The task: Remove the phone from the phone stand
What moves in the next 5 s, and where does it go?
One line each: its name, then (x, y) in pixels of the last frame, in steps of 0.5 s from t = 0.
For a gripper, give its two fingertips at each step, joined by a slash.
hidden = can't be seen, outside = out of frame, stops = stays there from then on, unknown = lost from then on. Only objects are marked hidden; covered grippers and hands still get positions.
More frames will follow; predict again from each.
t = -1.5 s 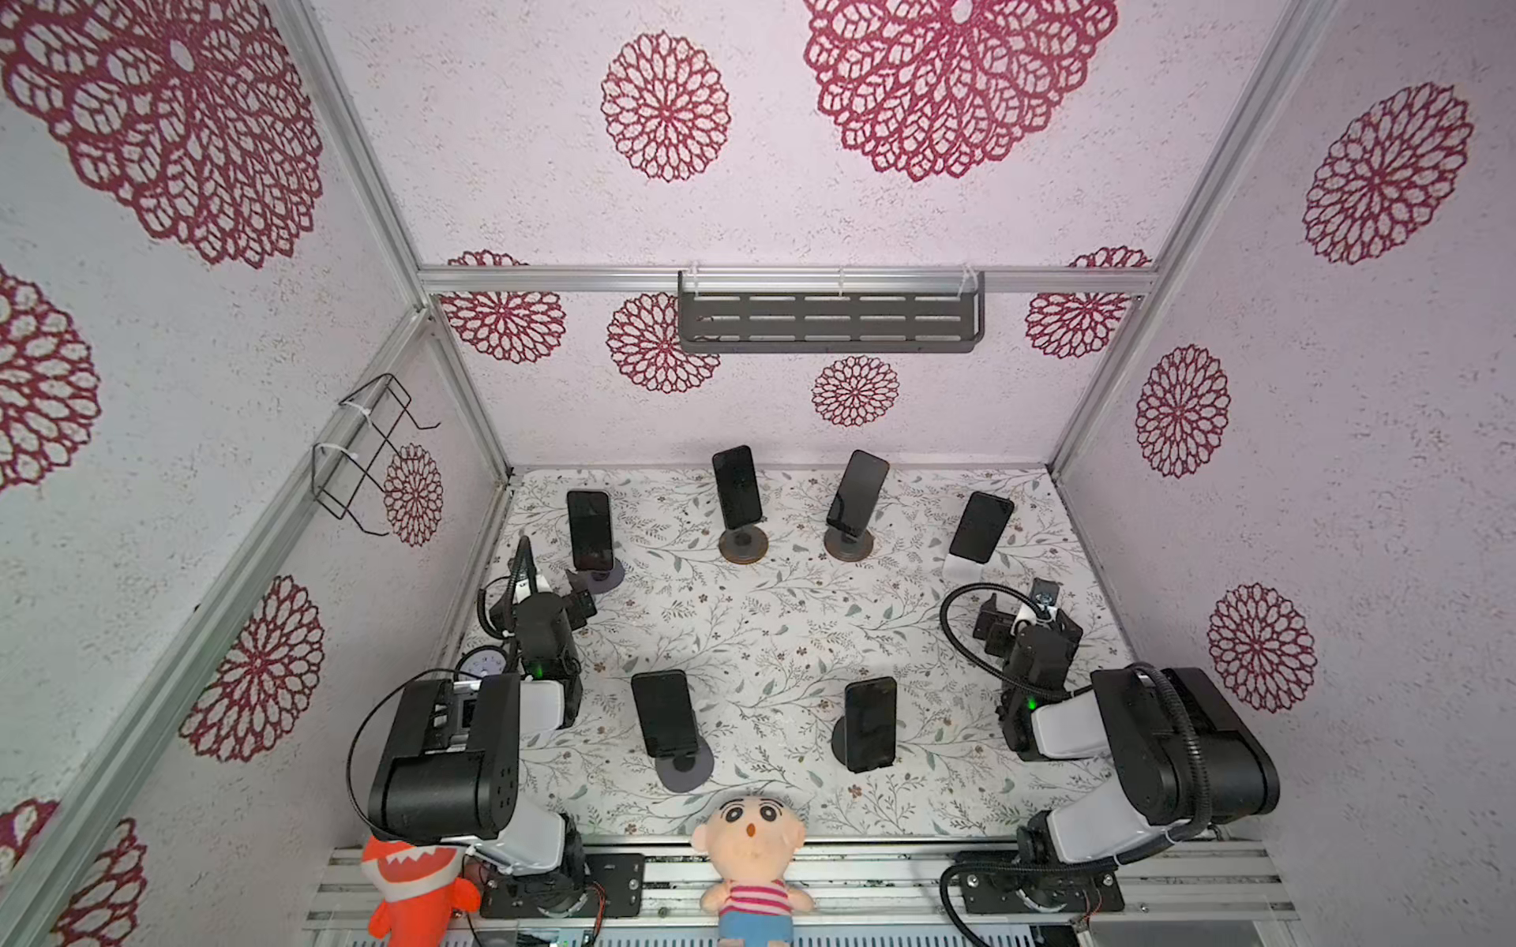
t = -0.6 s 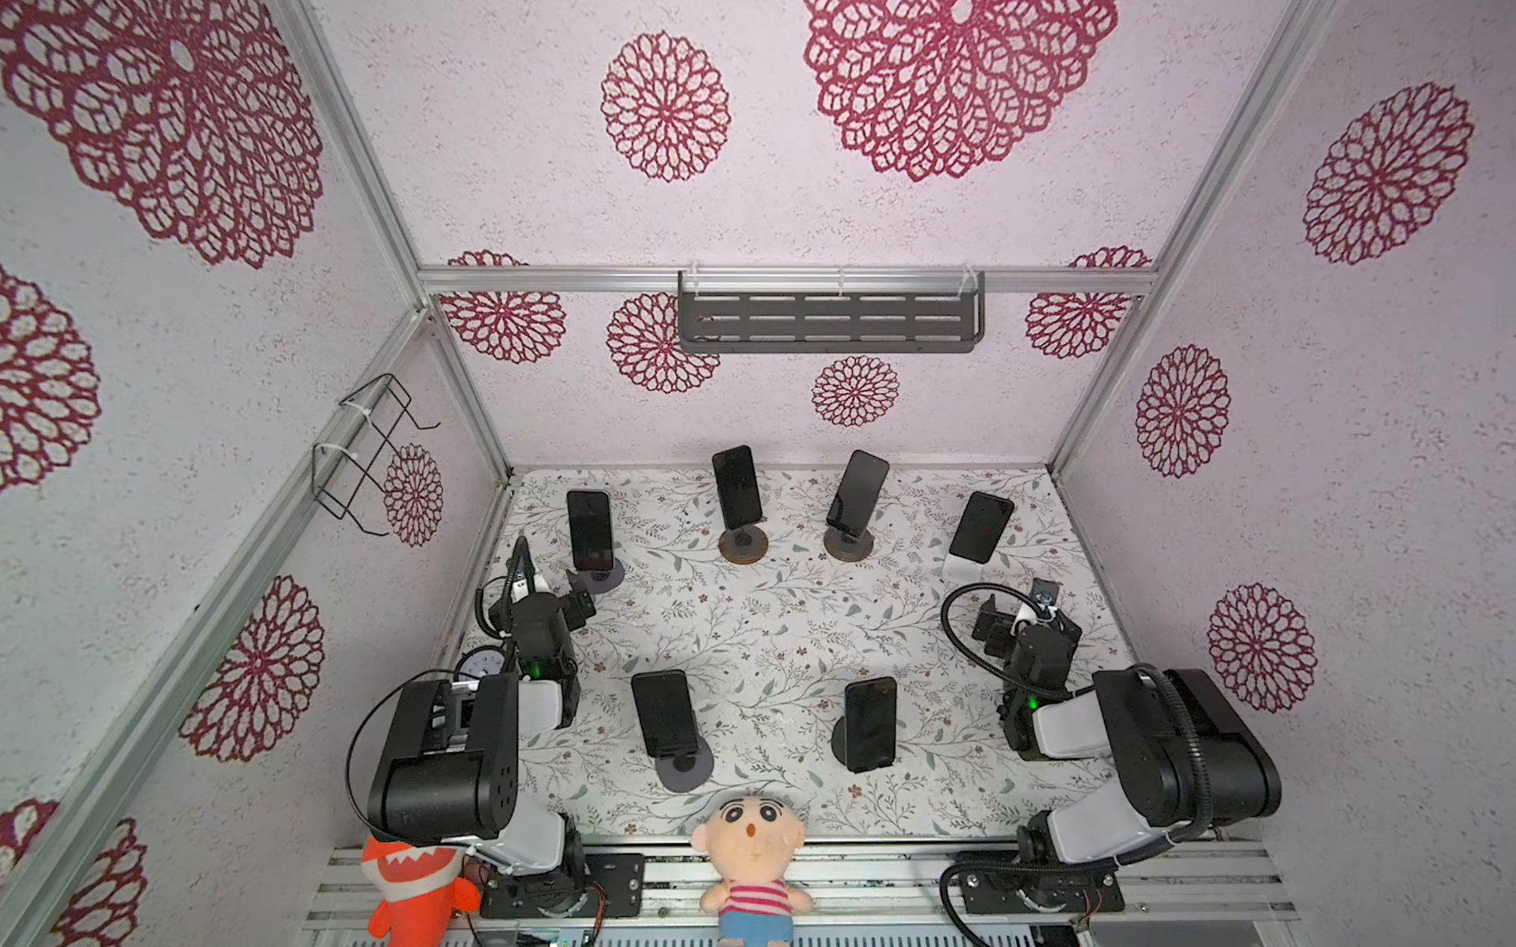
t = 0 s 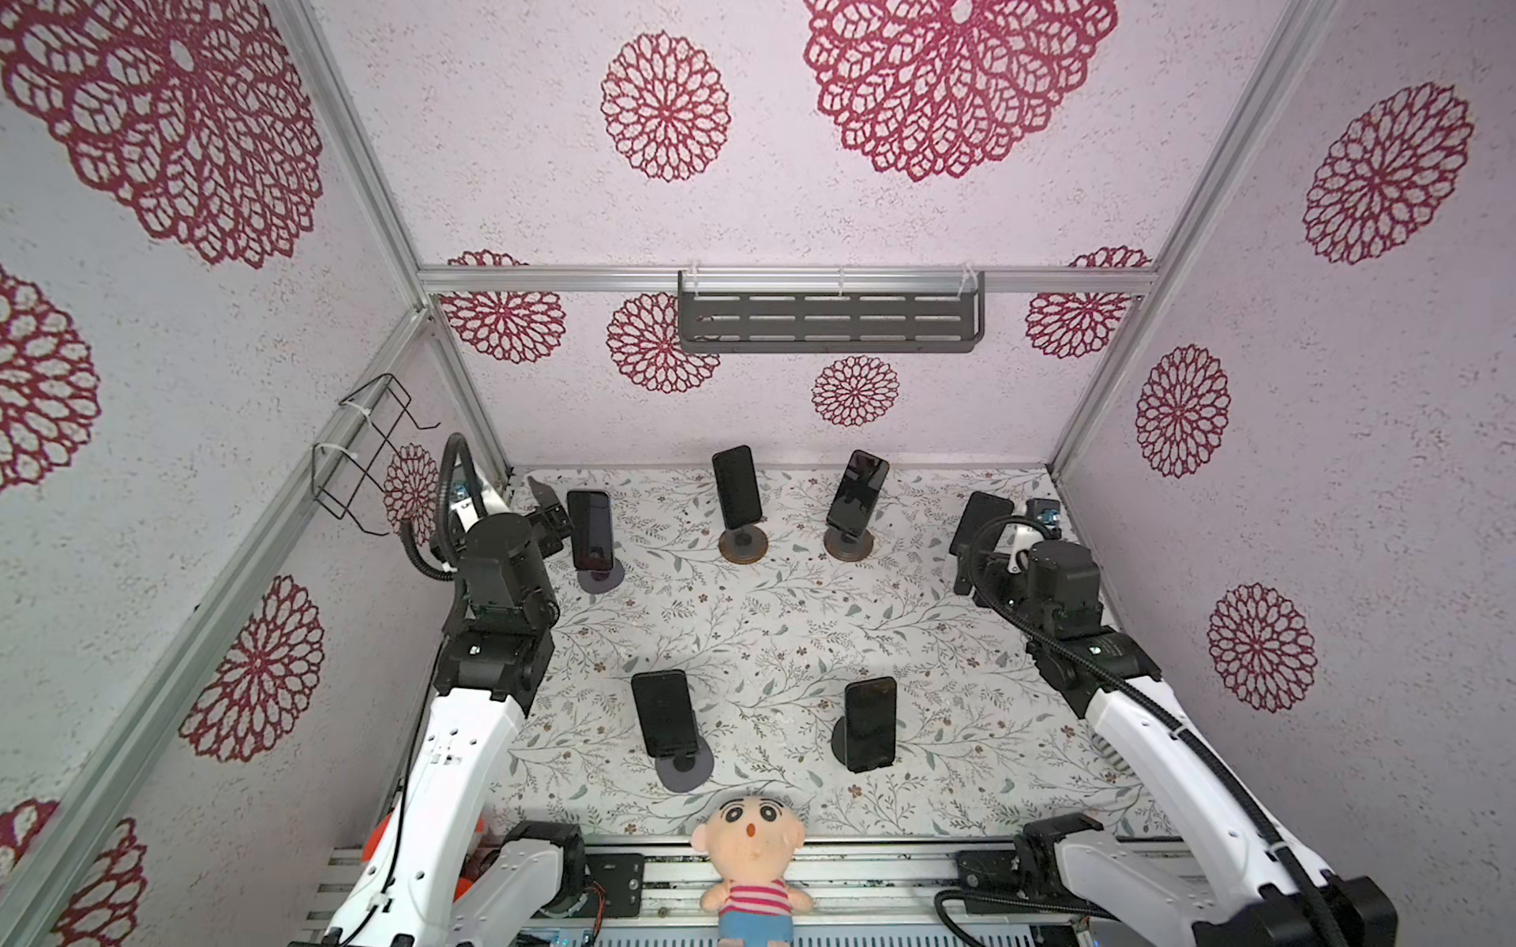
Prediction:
black smartphone: (869, 722) (869, 722) (869, 722) (869, 722) (871, 722) (874, 722) (872, 670) (838, 620) (817, 609) (804, 607) (801, 609)
robot's left gripper: (461, 514)/(534, 482) (525, 526)/(597, 510) (544, 526)/(613, 511) (553, 524)/(620, 508) (556, 523)/(622, 507) (561, 522)/(627, 506) (601, 494)/(660, 487) (722, 528)/(756, 537) (759, 560)/(781, 565) (780, 567)/(794, 570) (786, 569)/(791, 570)
robot's right gripper: (959, 551)/(1023, 559) (845, 655)/(911, 637) (837, 697)/(903, 681) (840, 707)/(902, 695) (842, 715)/(901, 705) (852, 710)/(900, 703) (851, 666)/(896, 654) (812, 604)/(846, 580) (790, 607)/(819, 581) (782, 602)/(810, 576) (778, 597)/(807, 573)

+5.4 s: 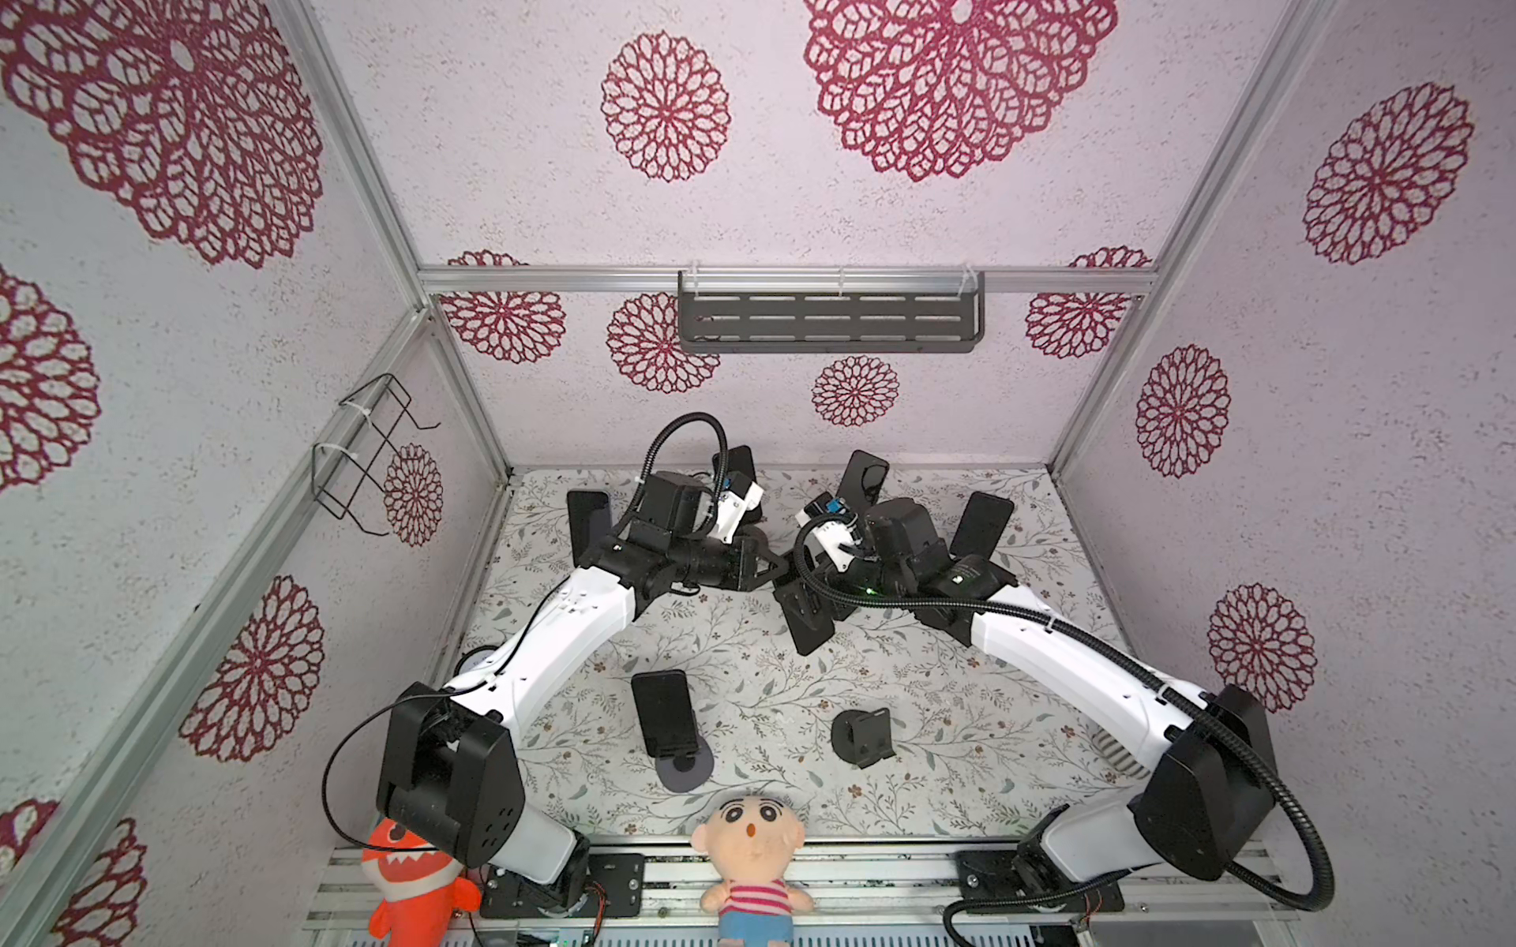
black smartphone: (803, 611) (805, 603) (809, 600) (881, 585) (924, 611) (914, 616) stops
robot's left gripper: (782, 566)/(786, 566) (779, 556)/(783, 556) (779, 554)/(784, 553) (739, 539)/(770, 537) (710, 549)/(746, 549) (676, 542)/(720, 548) (658, 550)/(709, 554) (644, 569)/(697, 570) (641, 579)/(694, 579) (618, 585)/(669, 578) (585, 579)/(632, 568)
robot's right gripper: (777, 595)/(817, 561) (777, 611)/(817, 580) (781, 603)/(813, 581) (859, 583)/(898, 575) (903, 614)/(944, 616) (894, 620)/(934, 621) (891, 624)/(931, 625) (890, 627)/(931, 628) (887, 627)/(935, 626) (859, 594)/(897, 583) (735, 646)/(750, 620)

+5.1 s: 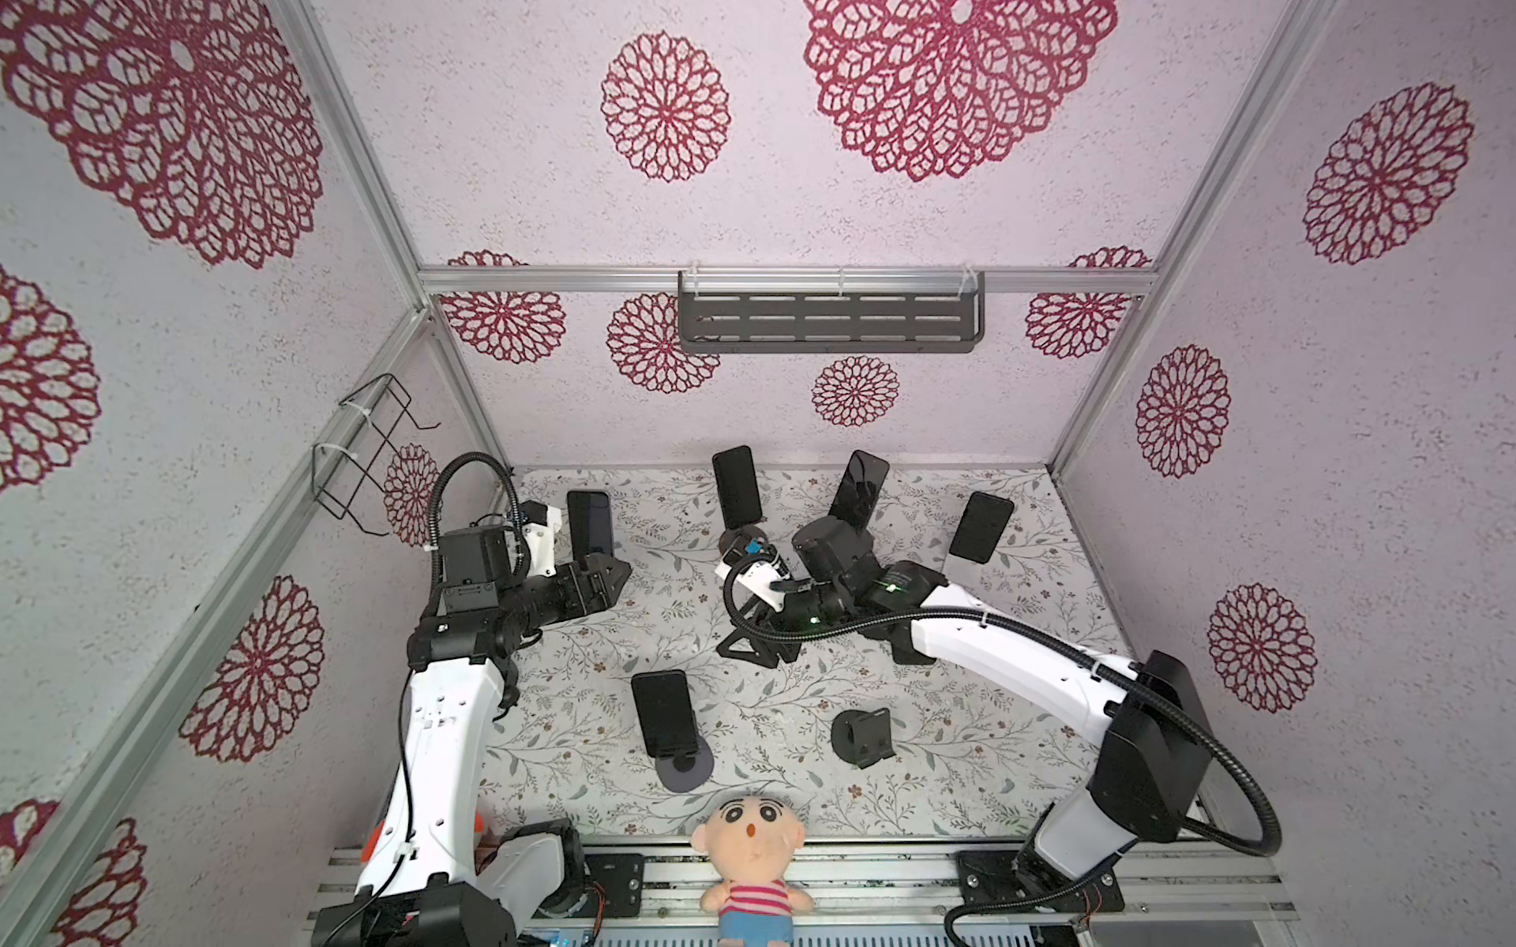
black smartphone: (663, 713) (656, 713) (654, 715) (654, 715) (674, 679) (731, 636) (782, 605) (787, 602) (791, 597) (793, 581) (825, 576)
robot's left gripper: (584, 581)/(629, 569) (582, 582)/(624, 568) (584, 583)/(625, 568) (584, 583)/(624, 568) (591, 579)/(628, 564) (653, 574)/(687, 571) (729, 575)/(748, 583) (768, 595)/(777, 604) (776, 600)/(778, 602) (777, 585)/(780, 586) (820, 577)/(823, 577)
robot's right gripper: (719, 650)/(733, 624) (677, 675)/(689, 649) (670, 678)/(681, 651) (656, 690)/(663, 672) (665, 674)/(668, 669) (749, 573)/(752, 568) (802, 582)/(804, 578) (800, 570)/(801, 566) (797, 565)/(798, 559) (833, 546)/(851, 535) (925, 582)/(946, 581)

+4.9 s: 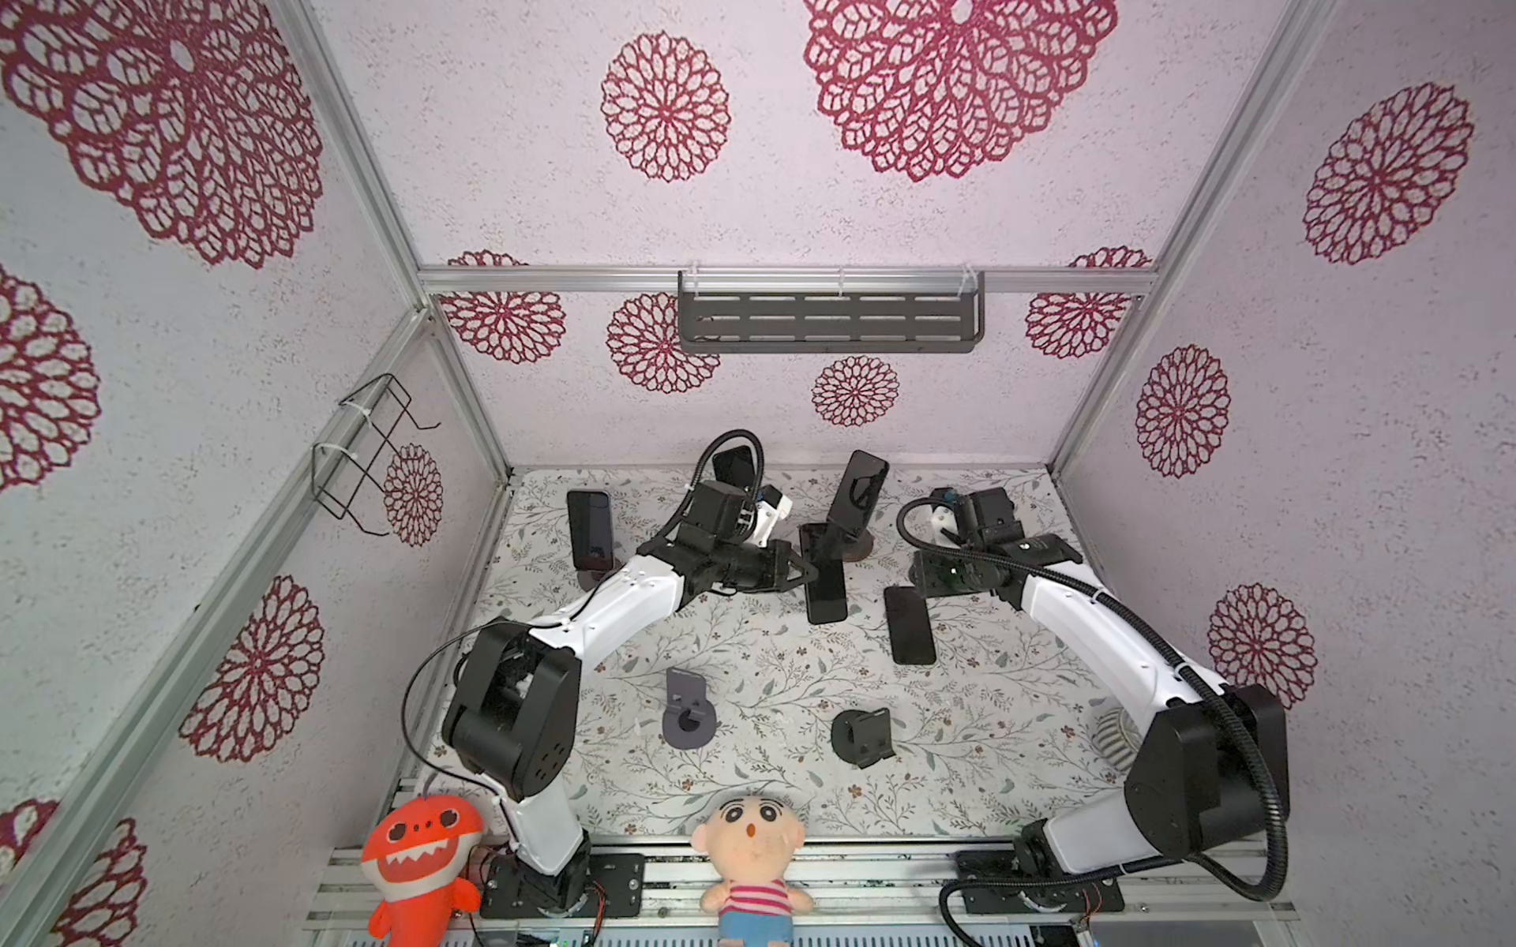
black smartphone: (822, 573) (842, 595) (855, 610) (861, 617) stops
robot's left gripper: (814, 575)/(817, 575) (838, 595)/(842, 594) (850, 610)/(853, 609) (854, 617)/(857, 616) (855, 621)/(860, 619) (856, 622)/(861, 619) (858, 616)/(862, 613) (852, 626)/(866, 618) (847, 625)/(875, 610) (832, 624)/(868, 610) (819, 609)/(860, 599)
robot's right gripper: (913, 575)/(937, 573) (960, 604)/(962, 604) (963, 607)/(965, 607) (964, 613)/(966, 613) (960, 617)/(962, 617) (954, 617)/(956, 617) (950, 620)/(952, 620) (944, 616)/(946, 616) (942, 616)/(944, 616) (940, 614)/(946, 614) (954, 561)/(988, 562)

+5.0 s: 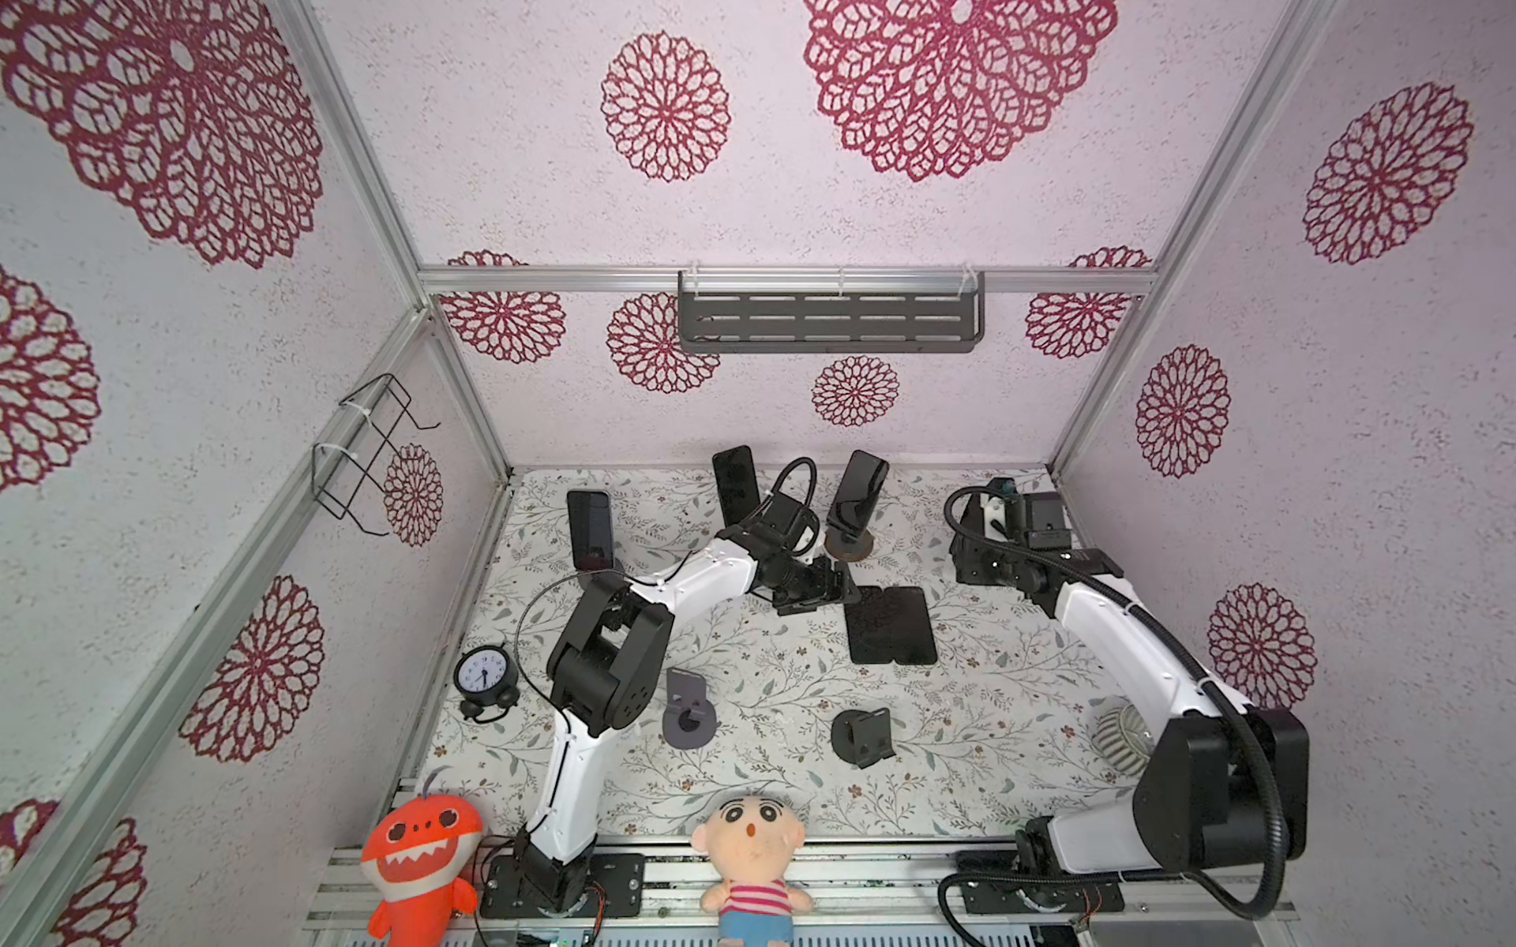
black smartphone: (981, 526) (981, 526) (981, 526) (981, 526) (981, 526) (979, 522) (980, 521) (986, 509) (915, 542) (862, 572) (843, 587)
robot's left gripper: (818, 608)/(860, 598) (809, 589)/(855, 591) (793, 592)/(842, 598) (791, 593)/(840, 599) (792, 597)/(839, 602) (796, 593)/(844, 597) (797, 591)/(845, 595) (797, 592)/(843, 597) (806, 570)/(842, 590) (802, 572)/(821, 604) (808, 574)/(817, 599)
robot's right gripper: (957, 557)/(993, 558) (1012, 505)/(1041, 498) (998, 520)/(1021, 511) (995, 512)/(1014, 502) (995, 509)/(1008, 501) (1003, 506)/(1008, 502) (1007, 505)/(1010, 503) (1016, 492)/(1020, 489) (932, 525)/(935, 522) (881, 546)/(882, 542) (868, 559)/(868, 554)

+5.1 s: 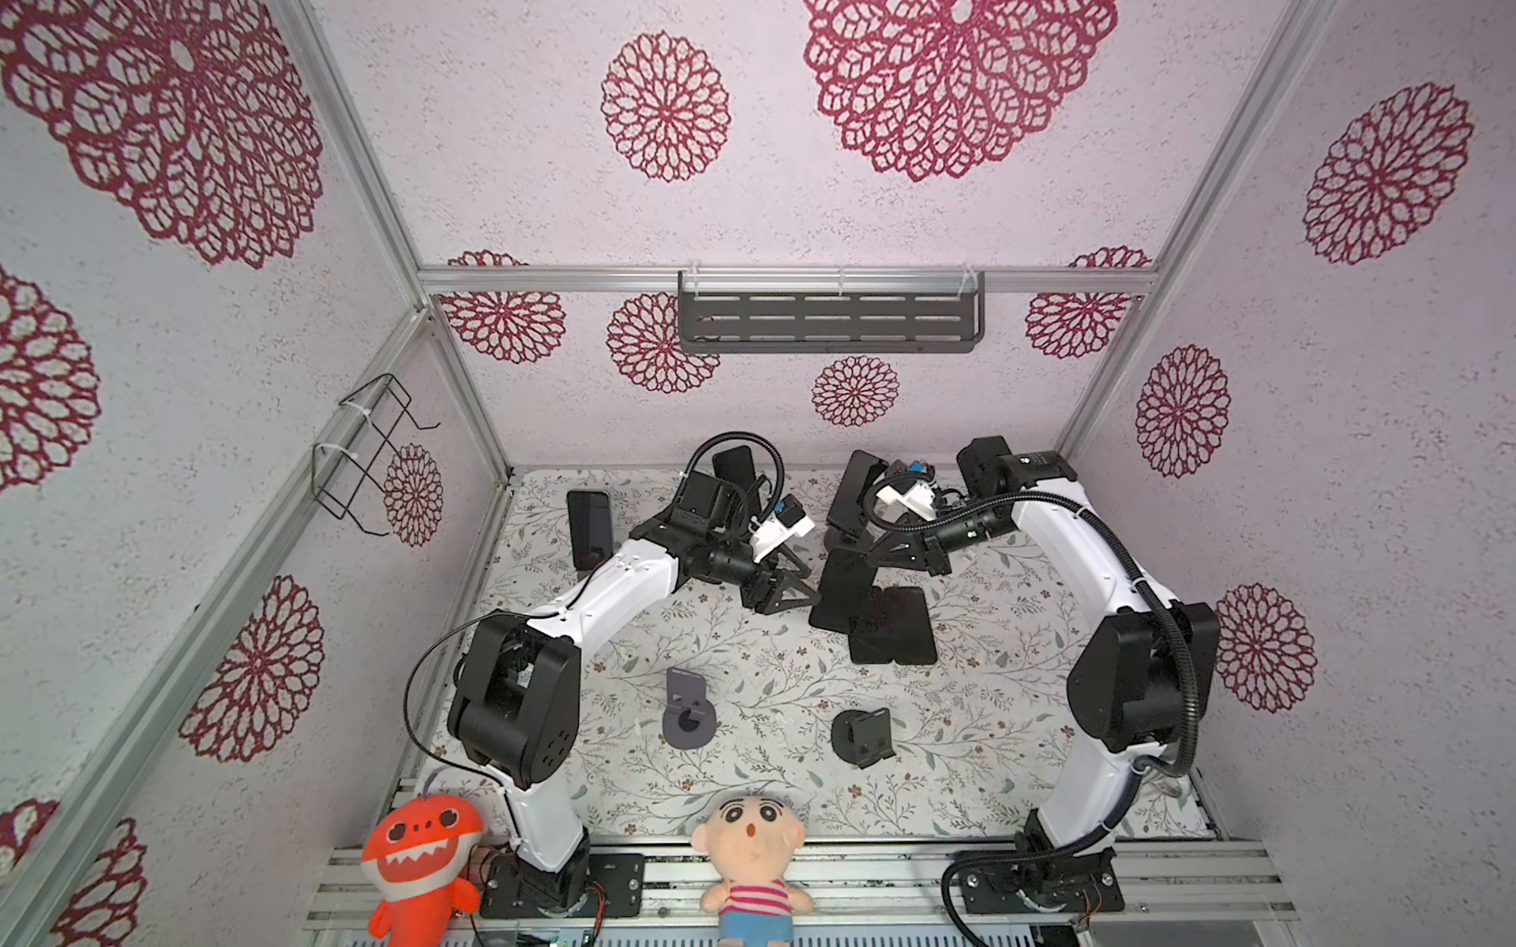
black smartphone: (841, 590) (834, 590) (828, 583) (824, 577) (820, 571) (819, 574) (815, 586) (816, 599) (823, 612) stops
robot's left gripper: (809, 573)/(817, 599) (813, 577)/(819, 596) (817, 582)/(818, 588) (815, 582)/(817, 585) (812, 574)/(814, 576) (812, 571)/(816, 572) (807, 599)/(811, 598) (813, 605)/(817, 604) (819, 618)/(823, 617) stops
robot's right gripper: (868, 561)/(868, 557) (859, 563)/(859, 558) (855, 552)/(855, 548) (853, 551)/(852, 537) (854, 550)/(864, 527) (923, 535)/(947, 531) (965, 604)/(966, 604) (952, 622)/(954, 622) (947, 616)/(949, 616) stops

